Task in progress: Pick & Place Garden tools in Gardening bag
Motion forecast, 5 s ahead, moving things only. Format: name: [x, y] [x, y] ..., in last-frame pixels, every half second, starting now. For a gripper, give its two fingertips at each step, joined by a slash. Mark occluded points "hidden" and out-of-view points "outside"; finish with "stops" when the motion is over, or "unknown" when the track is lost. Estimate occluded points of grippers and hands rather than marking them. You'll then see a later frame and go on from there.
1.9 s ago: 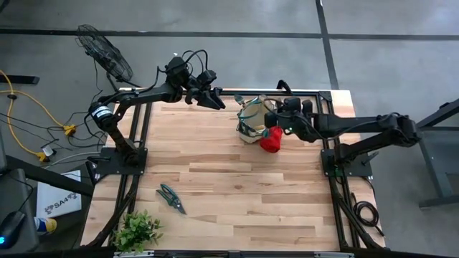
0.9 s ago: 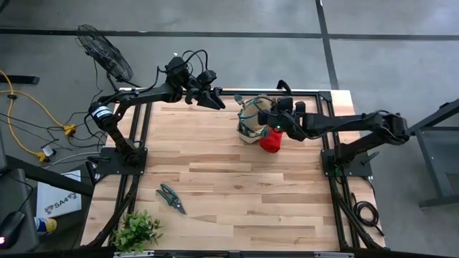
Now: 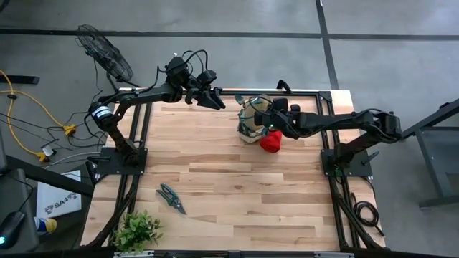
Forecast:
robot's right gripper: [269, 106]/[269, 106] [269, 109]/[269, 109] [269, 111]/[269, 111] [274, 111]/[274, 111] [275, 111]/[275, 111] [281, 100]/[281, 100] [295, 95]/[295, 95] [291, 111]/[291, 111] [278, 106]/[278, 106] [275, 107]/[275, 107] [275, 112]/[275, 112]

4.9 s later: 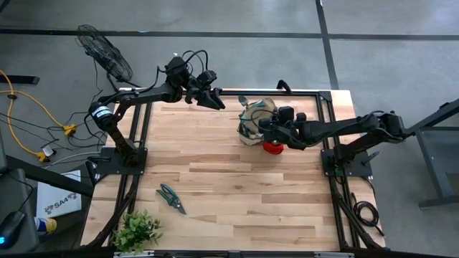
robot's right gripper: [274, 111]/[274, 111] [277, 111]/[277, 111] [277, 112]/[277, 112] [280, 115]/[280, 115] [281, 115]/[281, 115] [284, 113]/[284, 113] [284, 115]/[284, 115] [284, 116]/[284, 116] [282, 113]/[282, 113] [279, 115]/[279, 115] [278, 118]/[279, 118]

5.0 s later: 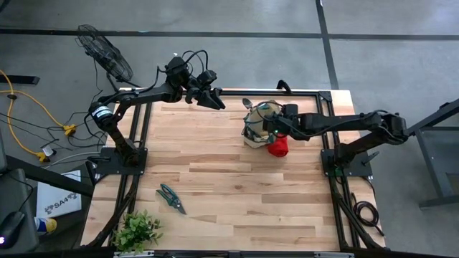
red gardening gloves: [278, 144] [278, 144] [278, 144] [278, 144] [278, 144] [278, 144] [278, 144] [277, 143] [276, 148] [275, 153] [274, 148]
robot's left gripper: [224, 108]/[220, 108] [224, 108]/[219, 108] [221, 102]/[217, 102] [217, 97]/[212, 98] [213, 94]/[207, 96] [210, 95]/[205, 97] [204, 113]/[201, 117] [209, 127]/[207, 131] [206, 129]/[204, 134] stops
robot's right gripper: [278, 118]/[279, 118] [274, 120]/[281, 121] [278, 117]/[285, 117] [285, 126]/[292, 126] [287, 140]/[294, 139] [285, 148]/[291, 148] [282, 148]/[289, 148] [280, 147]/[285, 147] [282, 149]/[283, 149] [280, 159]/[280, 159] [281, 158]/[281, 158]

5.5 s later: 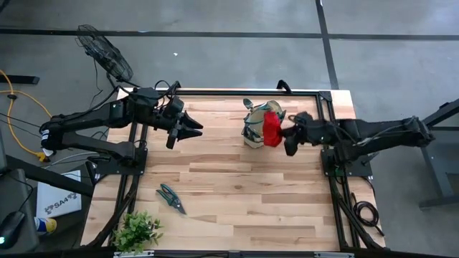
red gardening gloves: [272, 128] [267, 117] [263, 109] [262, 110] [262, 113] [262, 116] stops
robot's right gripper: [278, 133]/[278, 133] [275, 114]/[275, 114] [271, 101]/[271, 101] [268, 102]/[268, 102] [268, 101]/[268, 101] [267, 107]/[267, 107] [265, 112]/[265, 111] [265, 114]/[263, 112] [270, 113]/[267, 106] [270, 111]/[273, 106] [269, 106]/[269, 106]

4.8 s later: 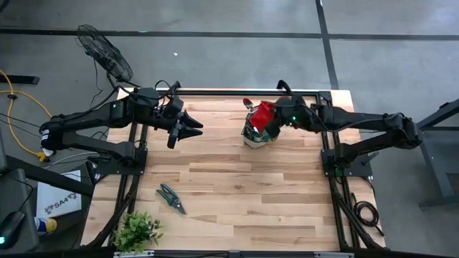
red gardening gloves: [263, 117] [262, 118] [262, 119] [263, 121] [264, 124] [264, 125] [265, 125] [265, 125] [265, 125] [266, 126] [266, 132]
teal-handled garden tool: [276, 127] [276, 127] [275, 127] [275, 127] [275, 127] [275, 127] [275, 127] [275, 127] [275, 127] [276, 128] [275, 136]
robot's right gripper: [269, 111]/[269, 111] [270, 106]/[270, 106] [270, 120]/[270, 120] [263, 109]/[263, 109] [269, 116]/[269, 116] [270, 108]/[270, 108] [279, 111]/[279, 111] [283, 103]/[283, 103] [267, 96]/[267, 96] [270, 103]/[270, 103] [278, 115]/[278, 115]

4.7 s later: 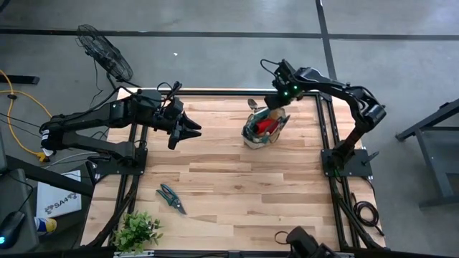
floral gardening bag: [264, 127] [261, 135] [248, 144] [243, 148] [243, 148] [243, 149] [240, 152] [239, 154] [238, 156] stops
red gardening gloves: [267, 126] [263, 136] [250, 146] [245, 150] [245, 150] [245, 150] [242, 153] [241, 155] stops
teal-handled garden tool: [276, 129] [272, 141] [258, 152] [252, 156] [252, 156] [251, 157] [245, 163] [241, 165] [238, 168] stops
metal hand trowel: [254, 109] [255, 114] [243, 123] [239, 127] [239, 127] [239, 127] [240, 128] [242, 131] [243, 133] stops
robot's left gripper: [201, 128]/[201, 134] [201, 128]/[201, 134] [201, 128]/[201, 134] [201, 128]/[201, 133] [200, 128]/[201, 133] [200, 128]/[201, 133] [200, 128]/[201, 133] [200, 129]/[200, 134] [199, 129]/[200, 134] [192, 144]/[191, 150] [182, 165]/[180, 172]
robot's right gripper: [273, 107]/[273, 107] [275, 121]/[275, 121] [262, 131]/[262, 131] [261, 127]/[261, 127] [263, 128]/[263, 128] [268, 143]/[268, 143] [259, 152]/[259, 152] [252, 161]/[252, 161] [255, 151]/[255, 151] [268, 141]/[268, 141] [273, 144]/[273, 144]

